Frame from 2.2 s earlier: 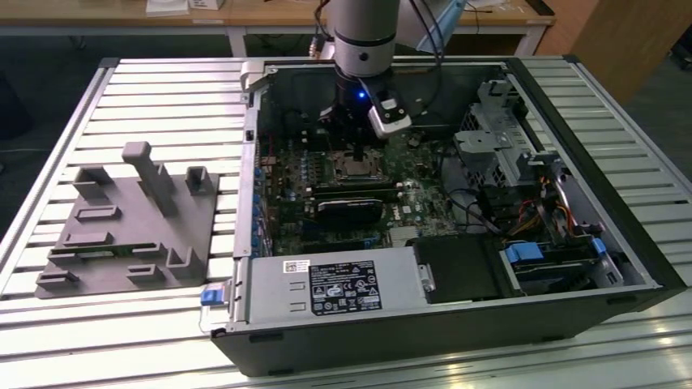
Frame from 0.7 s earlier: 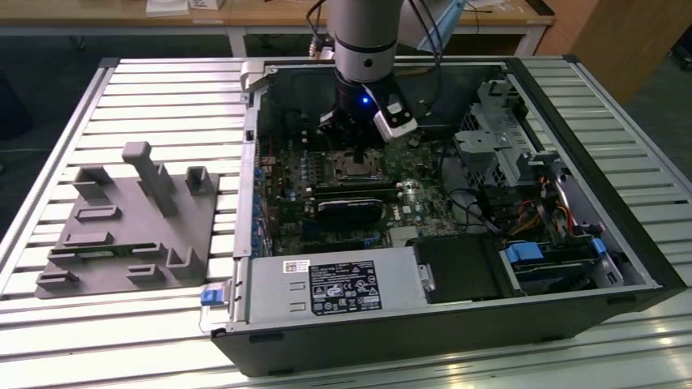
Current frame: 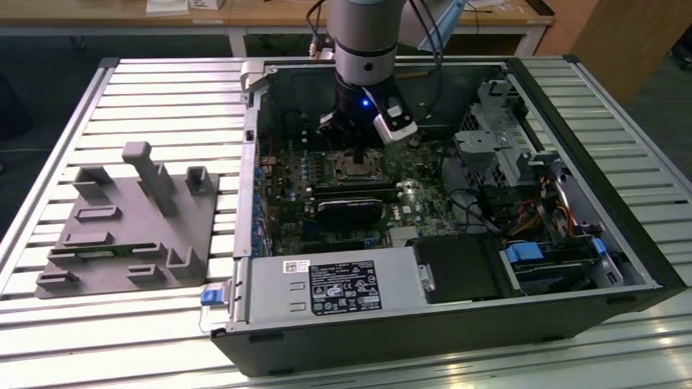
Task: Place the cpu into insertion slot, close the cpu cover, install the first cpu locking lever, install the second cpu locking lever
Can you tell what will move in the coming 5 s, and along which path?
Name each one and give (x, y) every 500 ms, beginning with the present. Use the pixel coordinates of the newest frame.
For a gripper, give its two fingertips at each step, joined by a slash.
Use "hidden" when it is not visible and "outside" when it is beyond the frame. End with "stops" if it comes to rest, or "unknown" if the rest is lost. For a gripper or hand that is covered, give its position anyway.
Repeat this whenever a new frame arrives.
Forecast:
gripper: (359, 165)/(359, 165) (358, 165)/(357, 165) (354, 166)/(353, 166) (350, 167)/(350, 167) (349, 167)/(348, 167) (347, 166)/(347, 166) stops

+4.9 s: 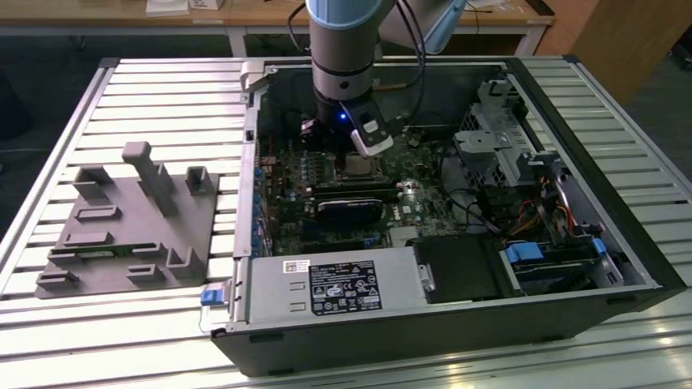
gripper: (342, 166)/(342, 166) (343, 167)/(342, 167) (343, 166)/(343, 166) (343, 165)/(343, 165) (344, 164)/(344, 164) (345, 167)/(344, 167) (348, 167)/(348, 167) (353, 166)/(353, 166) (356, 166)/(356, 166) stops

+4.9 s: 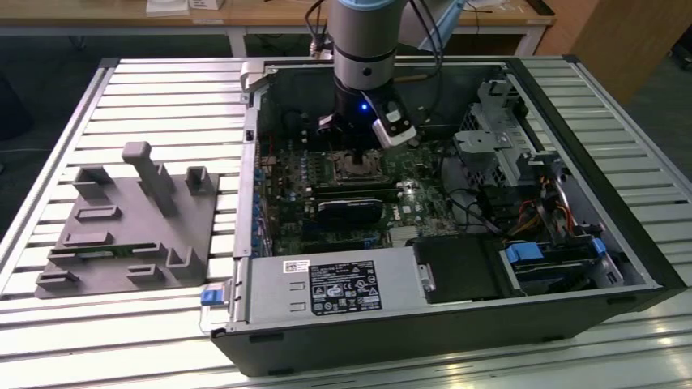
gripper: (359, 165)/(358, 165) (359, 162)/(359, 162) (359, 162)/(359, 162) (359, 162)/(359, 162) (359, 162)/(359, 162) (360, 158)/(359, 158) (360, 154)/(360, 154) (361, 150)/(360, 150) (361, 150)/(360, 150) (357, 150)/(357, 150) (349, 151)/(349, 151)

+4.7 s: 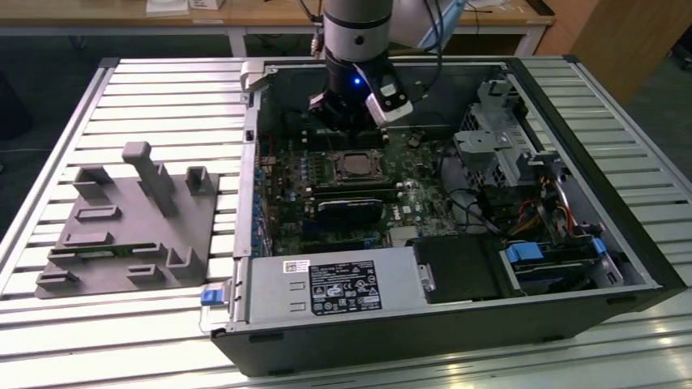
gripper: (354, 150)/(354, 150) (346, 151)/(345, 151) (336, 151)/(336, 151) (327, 151)/(327, 151) (322, 146)/(321, 146) (319, 139)/(318, 139) (317, 132)/(317, 132) (317, 130)/(317, 130) (318, 131)/(318, 131) (322, 131)/(322, 131) (329, 131)/(329, 131)

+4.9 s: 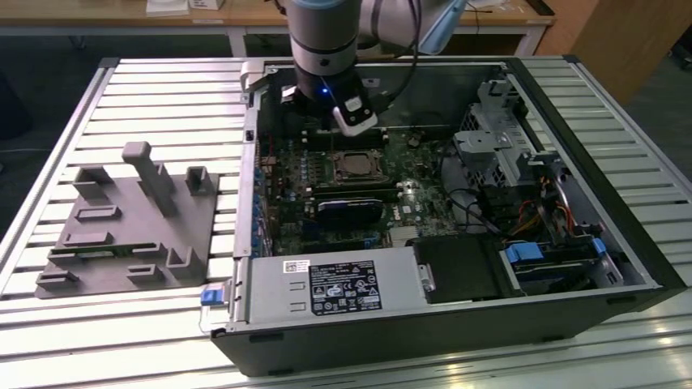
thin metal cpu locking lever: (335, 139) (339, 141) (343, 142) (347, 143) stops
gripper: (328, 131)/(327, 131) (334, 131)/(333, 131) (340, 130)/(339, 130) (341, 130)/(340, 130) (344, 130)/(343, 130) (346, 132)/(346, 132) (347, 134)/(347, 134) (349, 137)/(348, 137) (351, 140)/(351, 140) (355, 142)/(355, 142) (358, 143)/(358, 143)

